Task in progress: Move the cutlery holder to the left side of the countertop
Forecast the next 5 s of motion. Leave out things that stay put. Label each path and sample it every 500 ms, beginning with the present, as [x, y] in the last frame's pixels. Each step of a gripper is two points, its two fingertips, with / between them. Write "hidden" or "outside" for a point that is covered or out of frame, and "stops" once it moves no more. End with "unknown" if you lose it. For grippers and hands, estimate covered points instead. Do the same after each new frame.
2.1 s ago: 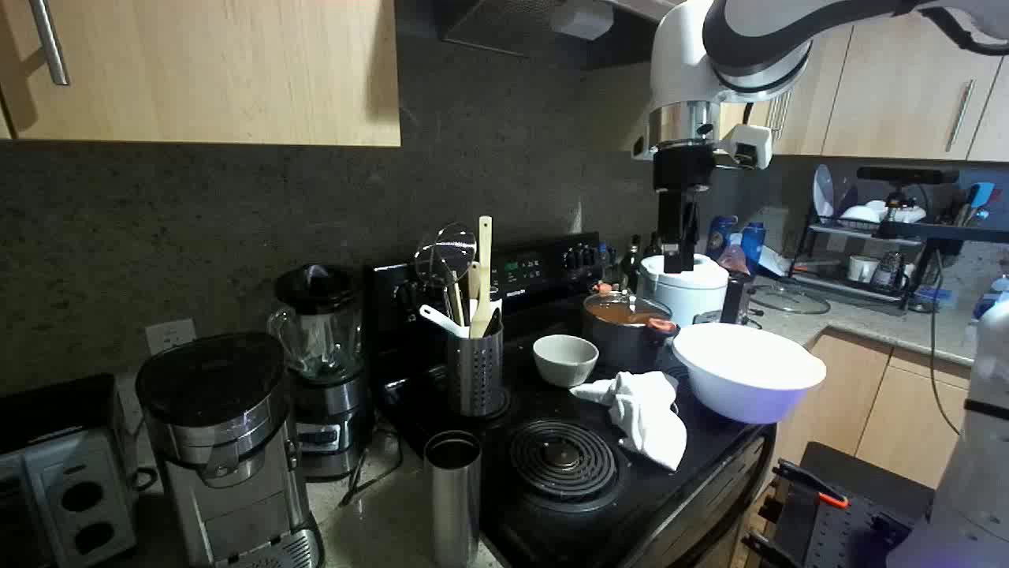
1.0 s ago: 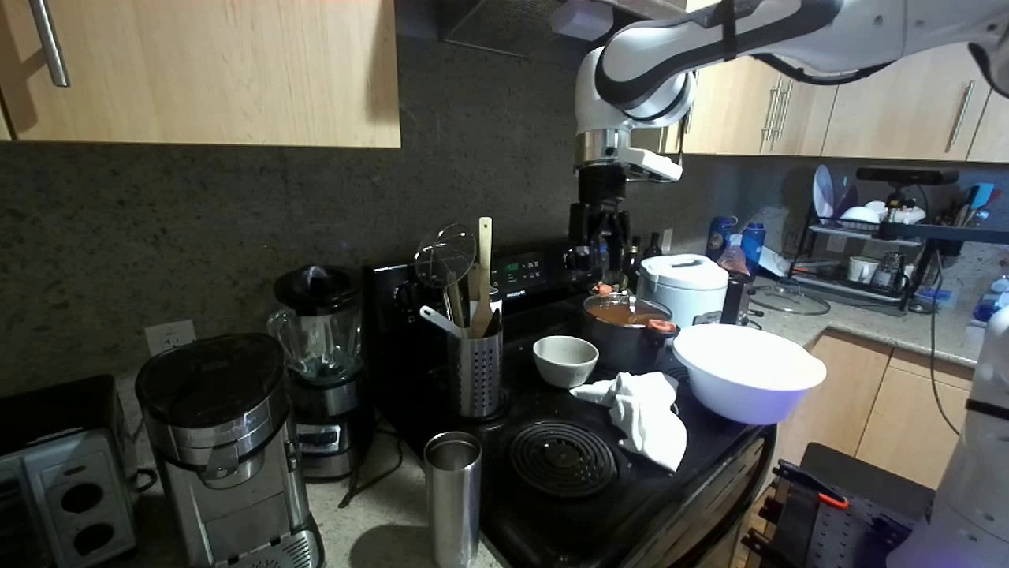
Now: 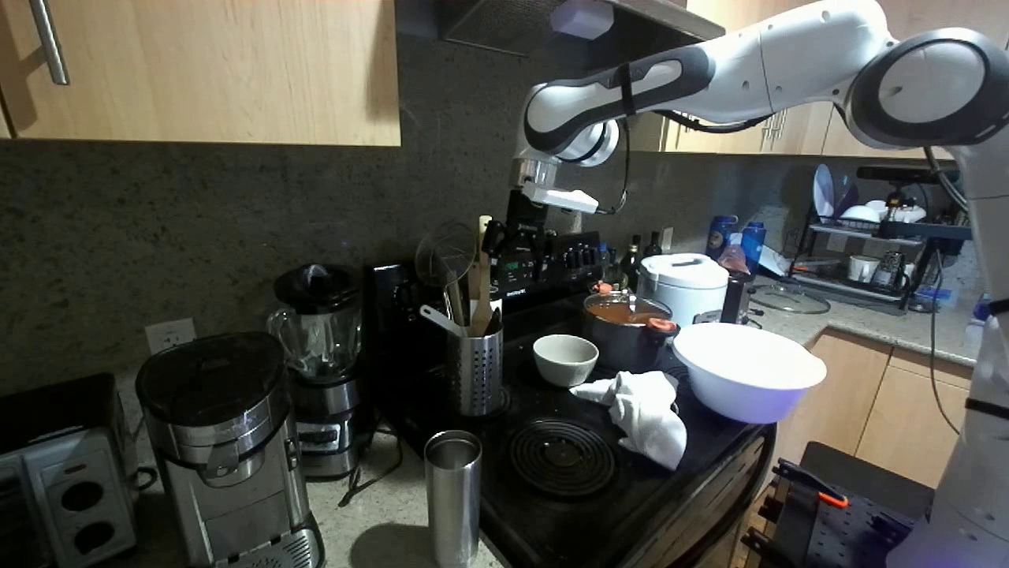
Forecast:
perforated steel cutlery holder with utensils: [475, 366] [475, 366] [475, 366] [475, 366] [475, 366] [475, 366] [476, 366] [481, 365] [486, 363] [491, 362] [514, 358]
gripper: [535, 282]/[498, 279] [528, 290]/[489, 288] [539, 310]/[500, 310] [545, 327]/[506, 327] [539, 322]/[500, 320] [538, 338]/[498, 339] [528, 338]/[500, 339] [514, 341]/[509, 342] [509, 343]/[507, 343] [520, 335]/[517, 335] [547, 317]/[545, 317]

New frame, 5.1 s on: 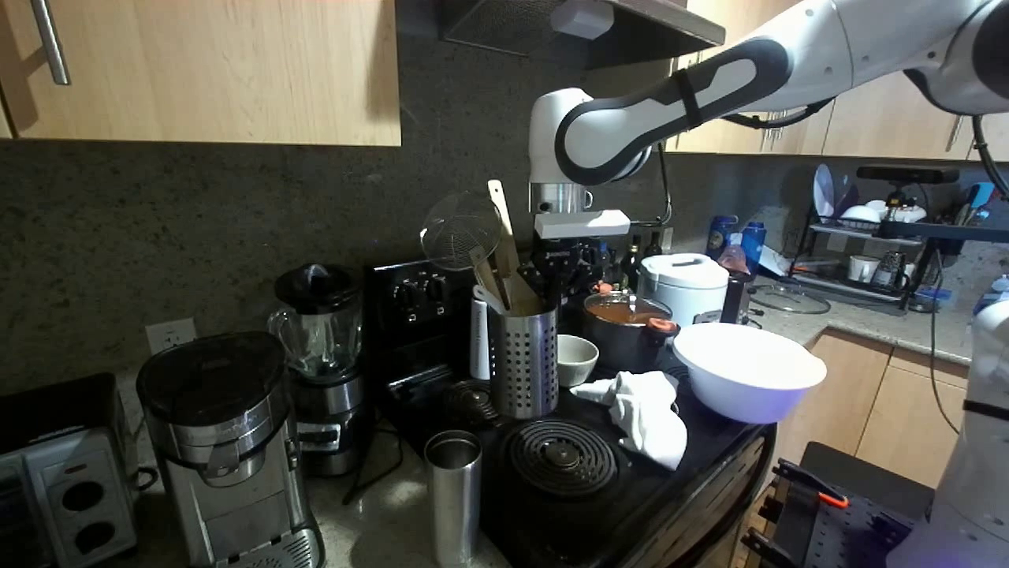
perforated steel cutlery holder with utensils: [522, 357] [547, 383] [545, 407] [526, 426] [456, 464] [407, 510] [395, 526] [401, 530] [410, 533] [406, 535] [397, 534]
gripper: [556, 317]/[553, 317] [581, 330]/[579, 331] [578, 344]/[575, 345] [560, 348]/[558, 349] [499, 374]/[496, 375] [450, 421]/[448, 423] [432, 444]/[429, 445] [443, 450]/[441, 451] [449, 458]/[447, 459] [446, 462]/[443, 464] [437, 468]/[434, 470]

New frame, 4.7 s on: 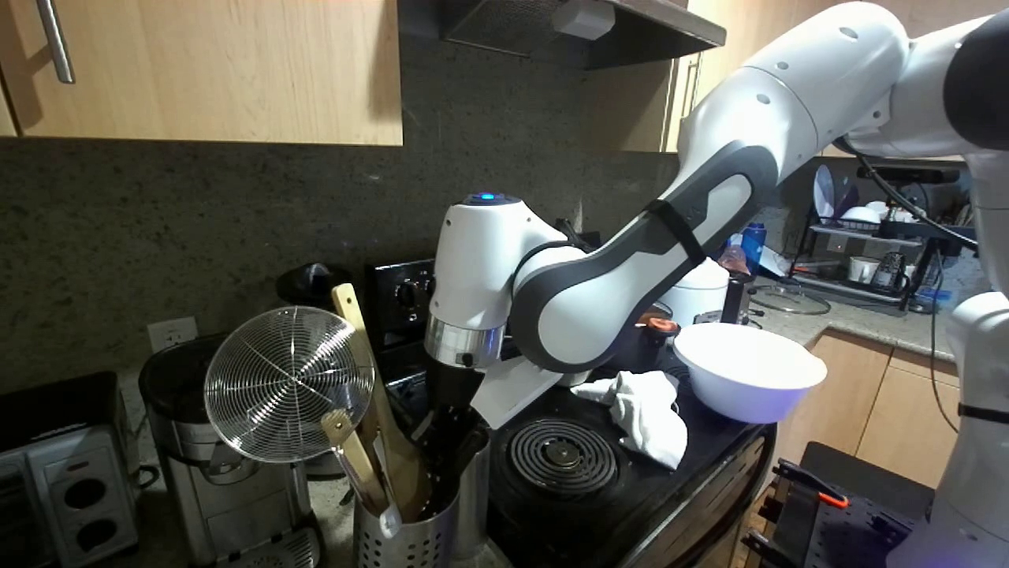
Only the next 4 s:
gripper: [442, 467]/[440, 469] [434, 467]/[432, 469] [441, 478]/[439, 480] [440, 484]/[438, 486] [433, 481]/[430, 483] [423, 456]/[395, 473] [428, 435]/[375, 465] [422, 389]/[368, 410] [493, 320]/[444, 334]

